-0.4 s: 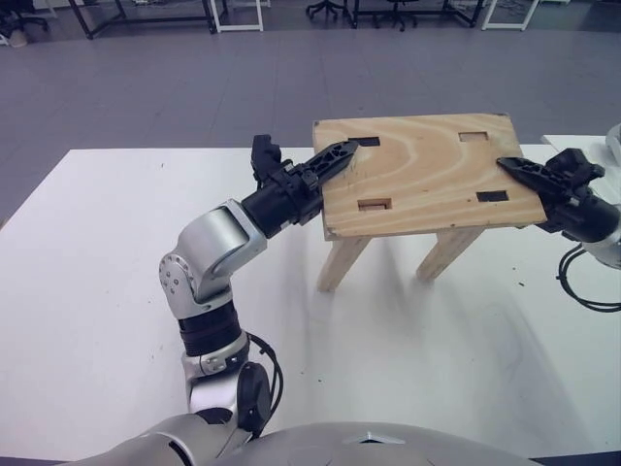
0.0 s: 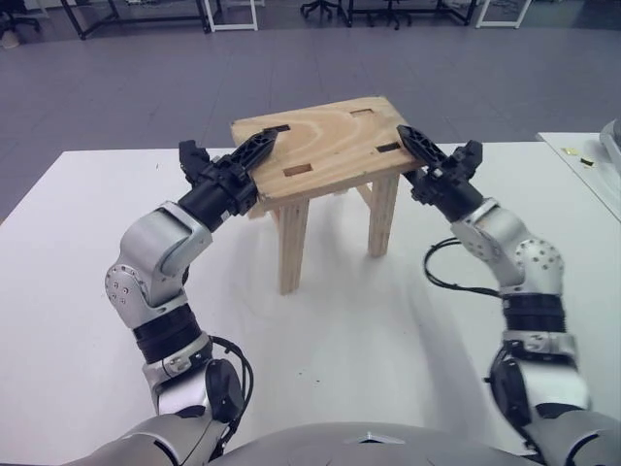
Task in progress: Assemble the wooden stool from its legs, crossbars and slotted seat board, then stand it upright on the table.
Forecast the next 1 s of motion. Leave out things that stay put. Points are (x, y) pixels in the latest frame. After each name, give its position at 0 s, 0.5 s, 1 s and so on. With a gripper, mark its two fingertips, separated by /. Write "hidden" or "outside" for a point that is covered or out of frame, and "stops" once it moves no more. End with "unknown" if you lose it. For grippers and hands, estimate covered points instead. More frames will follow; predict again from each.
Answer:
wooden stool: (324, 175) (318, 186) (318, 186)
left gripper: (278, 131)/(276, 149) (237, 136)/(245, 185) (171, 152)/(88, 153)
right gripper: (398, 125)/(393, 144) (478, 104)/(446, 163) (616, 132)/(512, 120)

